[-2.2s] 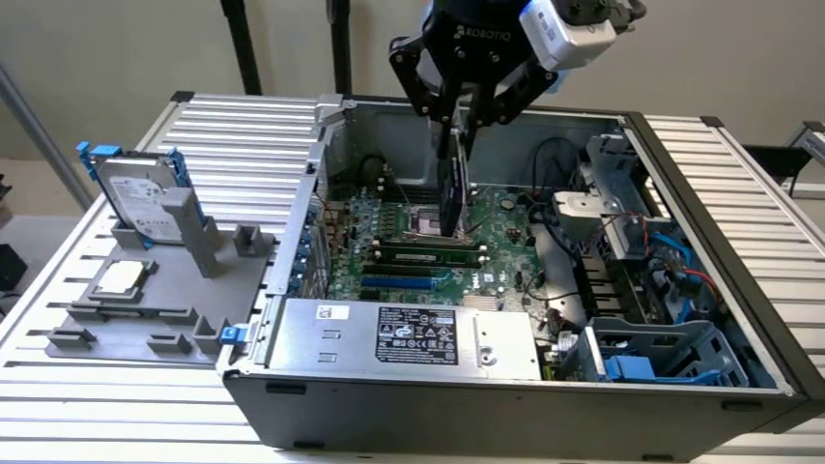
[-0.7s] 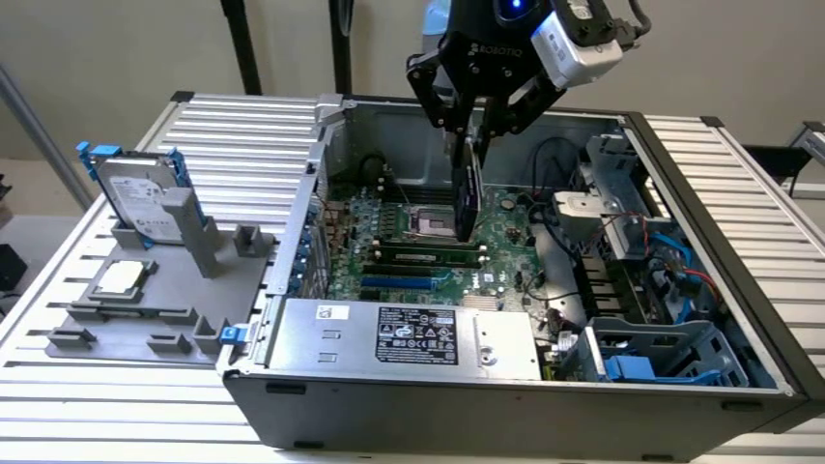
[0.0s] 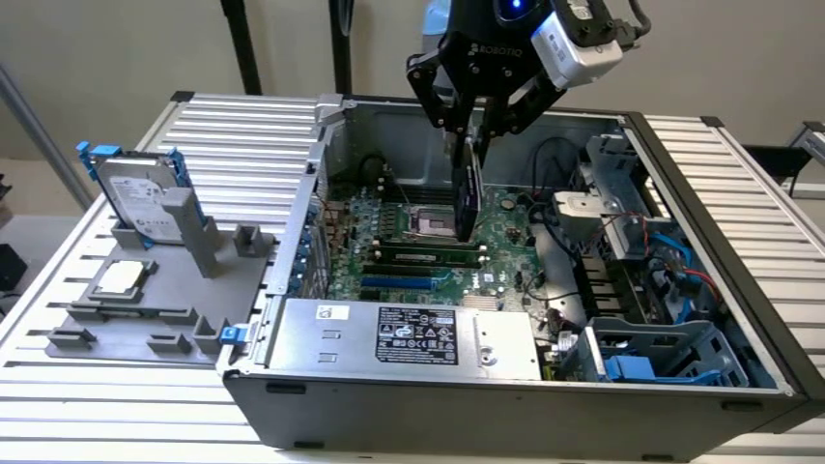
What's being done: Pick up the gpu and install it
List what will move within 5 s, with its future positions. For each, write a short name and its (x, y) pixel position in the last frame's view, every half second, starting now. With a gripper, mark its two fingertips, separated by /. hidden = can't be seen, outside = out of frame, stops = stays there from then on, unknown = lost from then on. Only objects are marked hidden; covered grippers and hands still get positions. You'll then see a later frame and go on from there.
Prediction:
gripper: (474, 162)/(458, 161) (474, 162)/(458, 161) (474, 162)/(458, 161) (475, 162)/(459, 162) (475, 163)/(459, 164) (475, 164)/(459, 166) (474, 166)/(459, 169) (474, 169)/(460, 172) (473, 171)/(460, 175) stops

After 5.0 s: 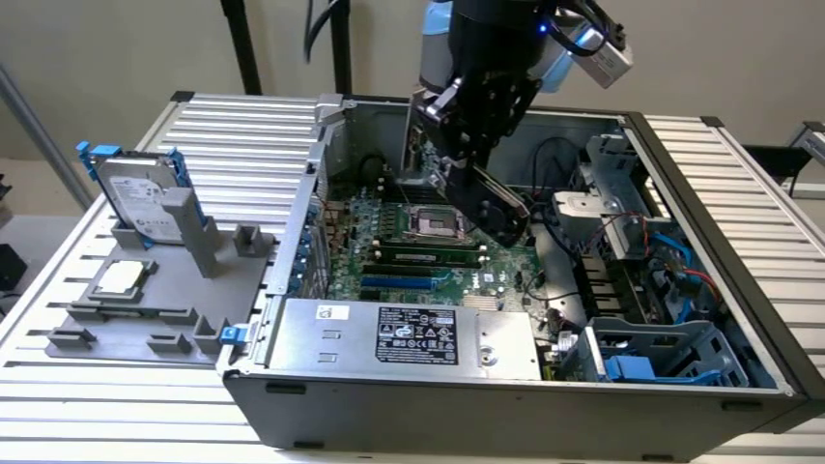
graphics card with black cooler: (467, 193) (465, 194) (464, 195) (463, 196) (462, 197) (460, 200) (459, 203) (458, 206) (457, 210) (454, 214) (440, 219)
gripper: (472, 175)/(461, 181) (471, 177)/(462, 184) (471, 179)/(462, 187) (470, 181)/(463, 190) (469, 184)/(464, 193) (469, 188)/(464, 197) (469, 192)/(465, 201) (468, 195)/(466, 205) (467, 199)/(467, 209) (461, 204)/(461, 215) (448, 210)/(448, 220)

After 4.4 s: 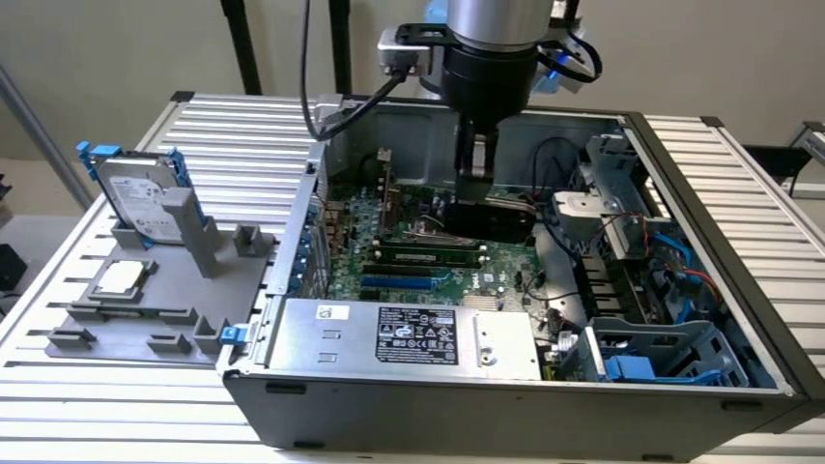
graphics card with black cooler: (456, 213) (443, 218) (431, 224) (422, 231) (413, 237) (406, 242) (404, 245) (401, 247) stops
gripper: (463, 203)/(463, 213) (451, 209)/(451, 219) (436, 215)/(435, 225) (426, 221)/(425, 231) (419, 227)/(418, 238) (412, 233)/(411, 244) (407, 237)/(406, 247) stops

